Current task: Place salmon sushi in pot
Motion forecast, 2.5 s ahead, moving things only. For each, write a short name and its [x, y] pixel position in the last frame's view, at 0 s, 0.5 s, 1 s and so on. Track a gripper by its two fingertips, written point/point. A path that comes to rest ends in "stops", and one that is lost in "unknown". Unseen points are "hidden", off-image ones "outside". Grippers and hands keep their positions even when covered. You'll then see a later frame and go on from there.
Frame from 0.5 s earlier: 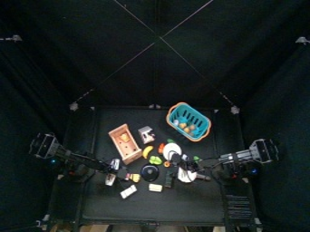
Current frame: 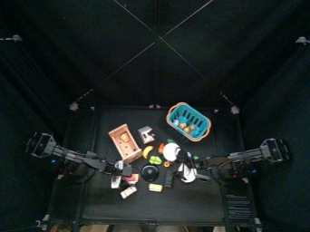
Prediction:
salmon sushi: [129, 178] [147, 169] [164, 159] [169, 155] stops
left gripper: [132, 182]/[132, 175] [150, 172]/[150, 166] [166, 162]/[166, 155] [172, 158]/[171, 152] stops
right gripper: [174, 174]/[174, 172] [178, 173]/[178, 171] [181, 173]/[181, 171] [184, 173]/[184, 171] stops

